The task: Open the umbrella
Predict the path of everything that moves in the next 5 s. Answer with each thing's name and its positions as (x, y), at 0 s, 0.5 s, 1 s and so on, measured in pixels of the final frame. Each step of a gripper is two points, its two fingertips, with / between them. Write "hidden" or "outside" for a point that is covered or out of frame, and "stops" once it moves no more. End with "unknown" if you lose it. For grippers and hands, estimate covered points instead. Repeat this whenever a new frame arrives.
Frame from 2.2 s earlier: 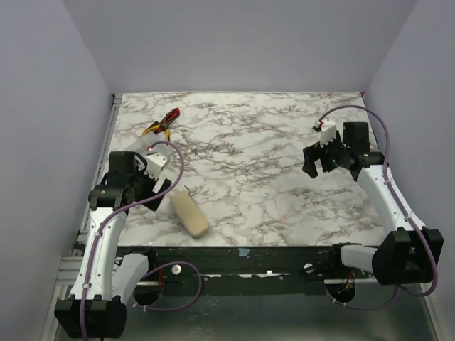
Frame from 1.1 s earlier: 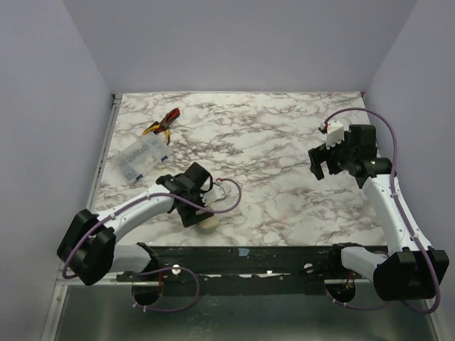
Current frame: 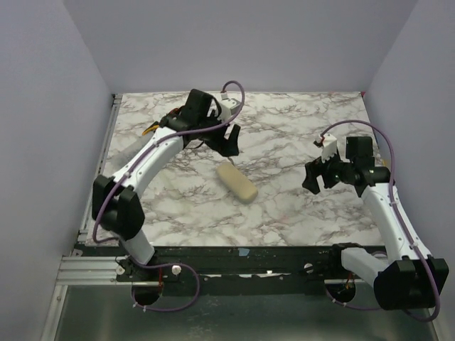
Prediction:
beige zippered case: (237, 182) (237, 182) (230, 192) (228, 192) (235, 188) (243, 181) (248, 178) (249, 178) (254, 174) (256, 172) (257, 170)
robot's left gripper: (226, 143)/(238, 153) (235, 161)/(243, 167) (216, 190)/(223, 194) (201, 194)/(207, 208) (206, 206)/(209, 217) (228, 184)/(232, 192) (221, 188)/(227, 200) (225, 193)/(229, 199) (232, 190)/(236, 195) (238, 189)/(243, 197) (233, 199)/(239, 207)
robot's right gripper: (303, 184)/(320, 173) (310, 193)/(322, 181) (308, 192)/(320, 179) (287, 190)/(298, 178) (280, 180)/(294, 174) (278, 175)/(293, 176) (268, 172)/(282, 178) (264, 179)/(278, 183) (266, 177)/(280, 181) (265, 173)/(280, 177) (262, 169)/(275, 174)

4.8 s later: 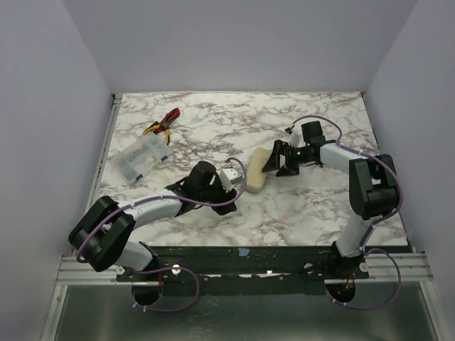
robot's left gripper: (232, 200)/(237, 208) (239, 189)/(245, 198) (237, 183)/(241, 190) (240, 186)/(242, 191) (242, 185)/(243, 189) (243, 188)/(243, 189) (248, 200)/(248, 200) (241, 189)/(241, 189) stops
robot's right gripper: (263, 170)/(276, 175) (260, 168)/(271, 174) (261, 171)/(267, 176) (261, 174)/(266, 177) (261, 174)/(265, 177) (261, 174)/(265, 178) (260, 175)/(262, 178) (266, 179)/(276, 181) (275, 177)/(277, 155) (273, 182)/(264, 160) (273, 181)/(263, 161)

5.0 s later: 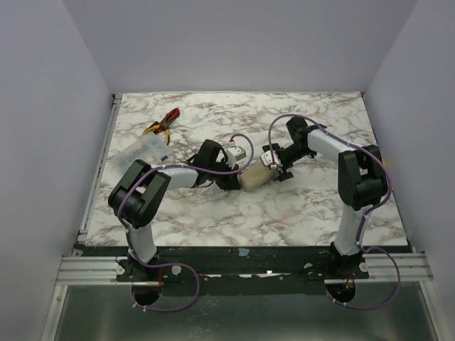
beige zippered case: (261, 174) (259, 175) (259, 178) (259, 183) (258, 188) (255, 191) (256, 191) (257, 191) (258, 192) (256, 189) (260, 181)
robot's left gripper: (240, 187)/(240, 187) (241, 191)/(241, 191) (243, 183)/(244, 183) (243, 179)/(243, 180) (243, 179)/(244, 179) (242, 182)/(242, 182) (240, 191)/(240, 191) (244, 187)/(244, 187) (247, 183)/(247, 183) (244, 190)/(245, 190) (248, 197)/(248, 197)
robot's right gripper: (273, 181)/(263, 161) (270, 181)/(266, 166) (267, 180)/(268, 165) (265, 203)/(270, 185) (254, 183)/(265, 176) (253, 185)/(261, 185) (252, 182)/(258, 183) (253, 181)/(263, 182) (256, 186)/(261, 187) (257, 184)/(258, 185) (265, 171)/(267, 173)

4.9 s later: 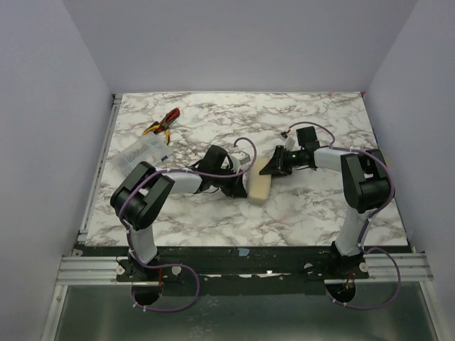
beige zippered case: (259, 181) (262, 179) (263, 174) (263, 172) (263, 173) (264, 175) (264, 176) (266, 177) (266, 184) stops
robot's left gripper: (247, 195)/(247, 195) (247, 195)/(247, 195) (245, 184)/(245, 184) (244, 186)/(244, 186) (244, 185)/(244, 185) (243, 187)/(243, 187) (242, 189)/(243, 189) (246, 188)/(246, 188) (245, 185)/(245, 185) (245, 181)/(245, 181) (245, 180)/(245, 180)
robot's right gripper: (263, 174)/(265, 175) (266, 171)/(274, 175) (280, 183)/(293, 176) (278, 178)/(273, 155) (271, 182)/(258, 162) (269, 181)/(261, 168) (269, 181)/(263, 168) (266, 181)/(265, 168) (260, 195)/(267, 177) (253, 187)/(264, 177) (255, 183)/(261, 181)

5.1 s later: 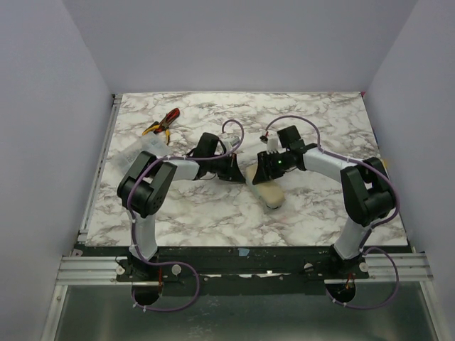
beige zippered case: (264, 186) (262, 183) (263, 175) (261, 175) (256, 179) (255, 180) (254, 181) (253, 181) (252, 182) (249, 185) (248, 184)
robot's left gripper: (245, 181)/(246, 181) (249, 184)/(250, 184) (254, 189)/(255, 189) (240, 179)/(249, 183) (234, 173)/(243, 176) (226, 161)/(240, 165) (213, 156)/(232, 157) (220, 168)/(239, 168) (222, 173)/(241, 172) (218, 181)/(236, 180) (217, 181)/(235, 181)
robot's right gripper: (254, 182)/(261, 180) (254, 176)/(261, 175) (253, 168)/(260, 168) (253, 171)/(267, 167) (254, 180)/(261, 176) (244, 181)/(249, 177) (233, 194)/(239, 185) (234, 198)/(240, 187) (233, 199)/(240, 187) (247, 179)/(255, 174) (253, 183)/(264, 178)

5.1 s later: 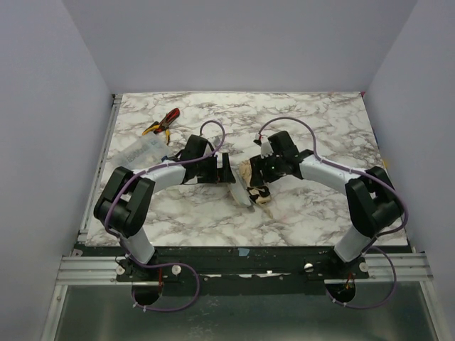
beige zippered case: (248, 184) (251, 177) (287, 142) (301, 124) (297, 114) (287, 114) (286, 118) (285, 114) stops
folded beige and black umbrella: (255, 182) (256, 173) (294, 141) (306, 120) (302, 112) (295, 127) (289, 138) (281, 112) (272, 100) (266, 99) (264, 97)
robot's left gripper: (217, 181)/(235, 181) (216, 178)/(235, 179) (214, 147)/(231, 151) (208, 144)/(226, 149) (199, 134)/(217, 139) (198, 132)/(216, 139) (198, 133)/(214, 149) (225, 141)/(238, 159) (252, 141)/(261, 146) (254, 140)/(261, 144) (255, 147)/(255, 147)
robot's right gripper: (251, 184)/(262, 179) (259, 174)/(260, 173) (304, 137)/(305, 137) (309, 119)/(310, 119) (303, 109)/(304, 108) (297, 131)/(298, 131) (294, 140)/(295, 140) (281, 117)/(281, 118) (272, 102)/(273, 103) (269, 102)/(270, 103) (269, 95)/(269, 95)

